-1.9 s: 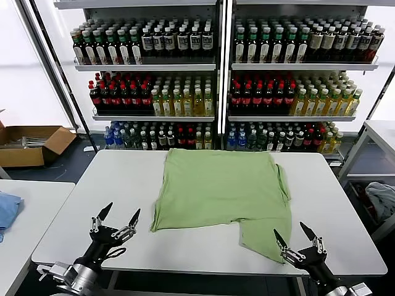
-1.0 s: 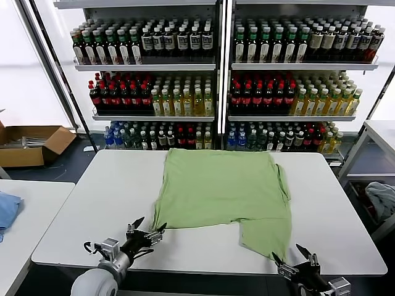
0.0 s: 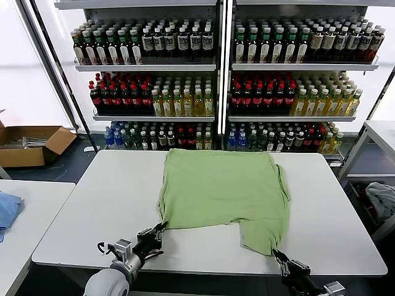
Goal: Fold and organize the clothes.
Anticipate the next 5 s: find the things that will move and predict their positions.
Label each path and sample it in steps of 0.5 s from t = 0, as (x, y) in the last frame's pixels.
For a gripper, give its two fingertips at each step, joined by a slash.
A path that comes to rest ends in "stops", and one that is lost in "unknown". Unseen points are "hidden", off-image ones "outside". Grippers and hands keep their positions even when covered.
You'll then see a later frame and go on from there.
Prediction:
light green shirt: (227, 195) (221, 202) (215, 209) (215, 203) (213, 195) (211, 194) (210, 194) (210, 194) (209, 201) (207, 218) (207, 224)
robot's left gripper: (166, 225)/(168, 225) (157, 226)/(159, 226) (144, 232)/(145, 232) (144, 215)/(145, 215) (148, 197)/(149, 197) (135, 194)/(145, 194) (131, 206)/(151, 205) (139, 211)/(148, 211) (139, 219)/(140, 219) (131, 244)/(132, 244) (116, 243)/(128, 243)
robot's right gripper: (271, 248)/(270, 248) (268, 256)/(266, 257) (266, 263)/(264, 264) (274, 216)/(272, 216) (270, 194)/(268, 195) (281, 205)/(265, 209) (279, 224)/(260, 227) (269, 226)/(264, 227) (270, 234)/(269, 234) (276, 256)/(273, 257) (288, 239)/(270, 245)

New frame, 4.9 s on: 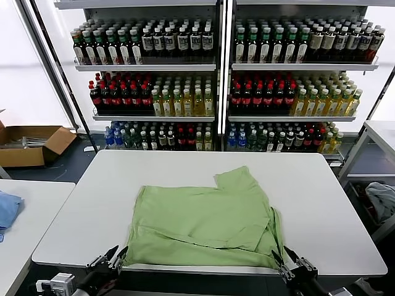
light green shirt: (207, 224) (207, 224) (207, 224) (207, 224) (207, 224) (207, 224) (207, 224) (206, 224) (204, 232) (204, 239) (205, 239)
robot's left gripper: (119, 245)/(128, 246) (116, 221)/(138, 224) (127, 190)/(147, 193) (133, 179)/(151, 182) (137, 186)/(155, 190) (145, 191)/(156, 193) (150, 186)/(152, 186) (145, 180)/(146, 180) (144, 194)/(145, 195) (140, 222)/(142, 222) (128, 225)/(143, 228)
robot's right gripper: (286, 244)/(271, 249) (286, 208)/(263, 215) (270, 178)/(251, 182) (255, 167)/(238, 171) (249, 169)/(233, 173) (243, 173)/(237, 174) (242, 170)/(240, 170) (247, 165)/(246, 165) (257, 192)/(255, 192) (270, 220)/(266, 220) (289, 224)/(270, 229)

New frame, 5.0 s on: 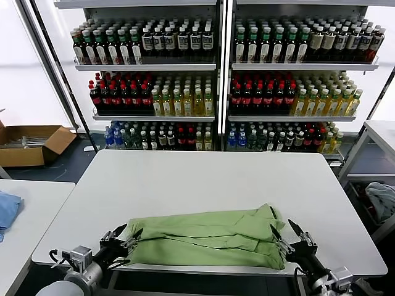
light green shirt: (205, 239) (206, 239) (208, 239) (187, 234) (165, 229) (152, 226) (166, 232) (169, 234) stops
robot's left gripper: (128, 225)/(143, 228) (129, 236)/(151, 239) (138, 239)/(145, 240) (127, 228)/(129, 228) (78, 196)/(79, 196) (111, 186)/(113, 186) (164, 211)/(166, 212) (191, 222)/(199, 224) (171, 212)/(193, 216) (128, 209)/(151, 210) (131, 217)/(153, 216)
robot's right gripper: (289, 224)/(270, 229) (299, 226)/(273, 234) (303, 224)/(276, 231) (299, 219)/(272, 227) (299, 214)/(271, 222) (295, 213)/(268, 221) (290, 213)/(263, 221) (287, 216)/(260, 223) (285, 217)/(258, 225) (285, 218)/(258, 226) (287, 219)/(260, 227)

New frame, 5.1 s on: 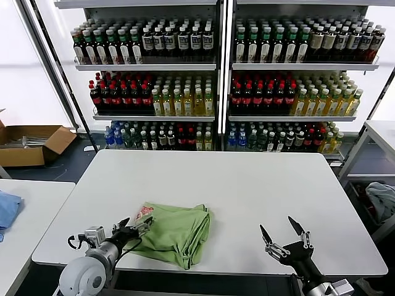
light green shirt: (170, 234) (176, 234) (139, 226) (103, 217) (68, 213) (98, 213) (148, 213) (172, 212) (177, 213) (177, 212) (187, 212)
robot's left gripper: (131, 218)/(153, 216) (145, 221)/(160, 220) (148, 222)/(151, 222) (92, 206)/(94, 205) (31, 184)/(33, 184) (110, 190)/(112, 190) (179, 203)/(181, 202) (204, 199)/(211, 197) (165, 183)/(184, 178) (129, 179)/(152, 174) (125, 180)/(148, 175)
robot's right gripper: (287, 219)/(260, 227) (287, 217)/(260, 225) (285, 215)/(258, 223) (283, 213)/(256, 220) (283, 213)/(256, 221) (282, 218)/(254, 225) (281, 220)/(253, 228) (276, 218)/(250, 224) (252, 217)/(229, 222) (216, 213)/(199, 218) (215, 213)/(210, 215)

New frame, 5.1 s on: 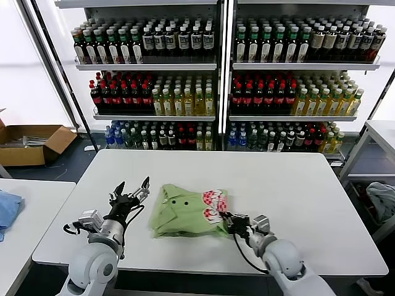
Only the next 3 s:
light green shirt: (190, 212) (200, 211) (210, 211) (212, 211) stops
robot's left gripper: (126, 181)/(149, 176) (132, 183)/(154, 178) (131, 184)/(154, 180) (127, 183)/(150, 179) (119, 179)/(143, 178) (103, 180)/(128, 180) (101, 181)/(127, 181)
robot's right gripper: (221, 214)/(218, 215) (255, 200)/(247, 204) (239, 197)/(220, 204) (244, 183)/(223, 189) (286, 195)/(262, 200) (307, 205)/(281, 209) (318, 210)/(291, 213)

